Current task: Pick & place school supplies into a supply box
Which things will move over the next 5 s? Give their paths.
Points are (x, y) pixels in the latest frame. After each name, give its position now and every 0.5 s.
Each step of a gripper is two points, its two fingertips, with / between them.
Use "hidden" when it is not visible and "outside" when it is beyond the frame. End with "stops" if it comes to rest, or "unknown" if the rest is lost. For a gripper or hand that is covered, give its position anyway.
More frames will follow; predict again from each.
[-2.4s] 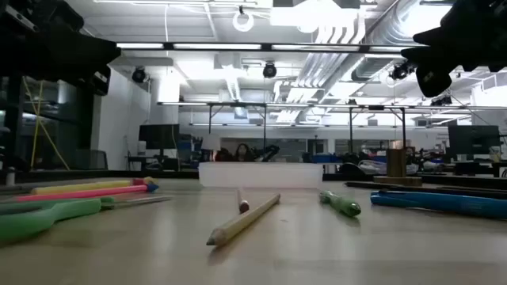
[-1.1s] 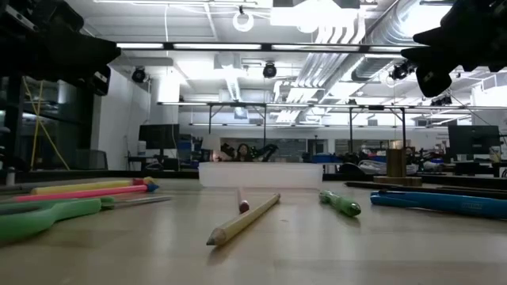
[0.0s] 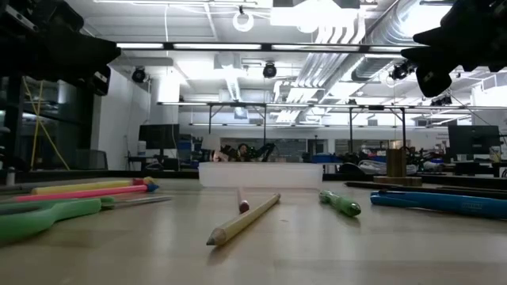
robot's right gripper: (413, 40)/(404, 51) (413, 40)/(404, 51) (410, 34)/(402, 44) (407, 19)/(400, 30) (402, 23)/(395, 33) (391, 29)/(386, 39) (379, 40)/(376, 49) (368, 58)/(367, 65) (365, 94)/(366, 99) (374, 121)/(376, 124) (370, 123)/(375, 127)

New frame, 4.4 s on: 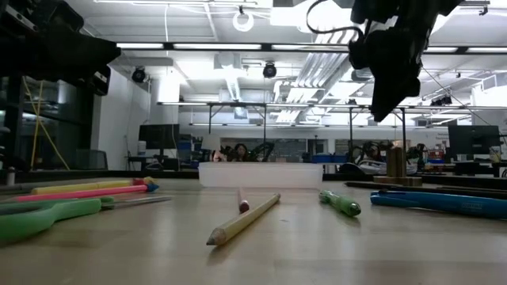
robot's right gripper: (373, 118)/(376, 122) (370, 123)/(375, 127) (374, 142)/(378, 145) (354, 152)/(359, 152) (356, 152)/(361, 151) (361, 152)/(367, 151) (361, 152)/(367, 151) (362, 161)/(367, 159) (373, 175)/(378, 172) (365, 180)/(371, 177) (368, 194)/(374, 192)

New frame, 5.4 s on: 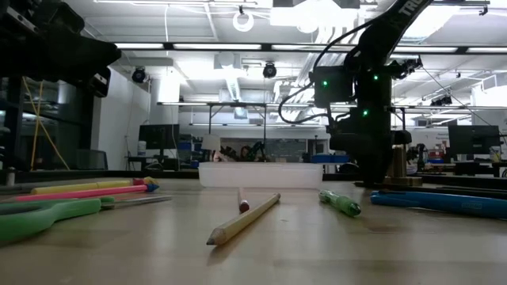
black pen: (386, 186) (383, 186) (379, 179) (369, 148) hidden hidden hidden hidden (281, 17) (281, 15) (263, 27)
robot's right gripper: (370, 195)/(376, 193) (373, 195)/(375, 194) (371, 190)/(372, 190) (358, 154)/(359, 154) (333, 73)/(333, 73) outside outside outside (277, 6)/(277, 7) (271, 7)/(271, 8) (256, 19)/(256, 20)

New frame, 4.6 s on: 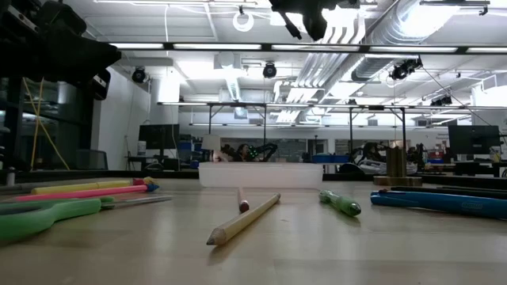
black pen: (281, 13) (257, 32) (249, 54) (253, 59) (254, 92) (255, 120) (256, 127) (257, 131) (257, 143) (257, 151) (256, 152)
robot's right gripper: (272, 5)/(272, 6) (249, 27)/(249, 28) (242, 51)/(242, 51) (246, 57)/(246, 57) (246, 94)/(247, 94) (248, 124)/(248, 124) (248, 127)/(248, 127) (252, 129)/(252, 129) (252, 142)/(253, 142) (251, 156)/(251, 156) (250, 156)/(250, 155)

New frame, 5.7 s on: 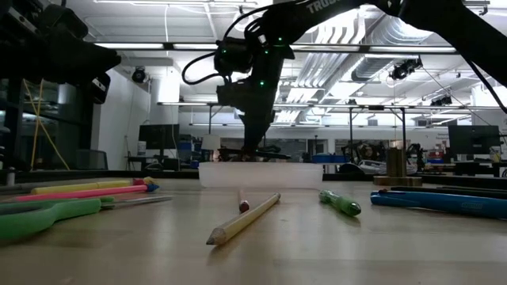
black pen: (254, 154) (255, 162) (256, 169) (257, 177) (257, 181) (257, 183) hidden hidden hidden hidden hidden
robot's right gripper: (247, 155)/(248, 155) (248, 168)/(248, 168) (256, 183)/(256, 183) (254, 183)/(254, 183) (253, 183)/(254, 183) (252, 175)/(253, 175) (254, 157)/(255, 158) (255, 114)/(256, 118) (276, 79)/(275, 84) (290, 15)/(289, 23) outside/(305, 1)

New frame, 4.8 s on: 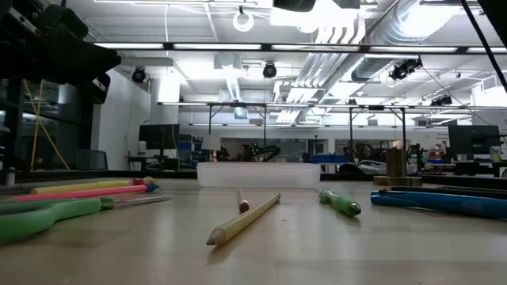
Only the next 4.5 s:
robot's right gripper: outside/(298, 1) outside/(326, 6) (396, 21)/(395, 30) (449, 40)/(447, 51) (452, 38)/(450, 49) (440, 37)/(438, 49) (434, 71)/(432, 79) (421, 82)/(419, 90) (409, 71)/(406, 80) (416, 77)/(414, 88)

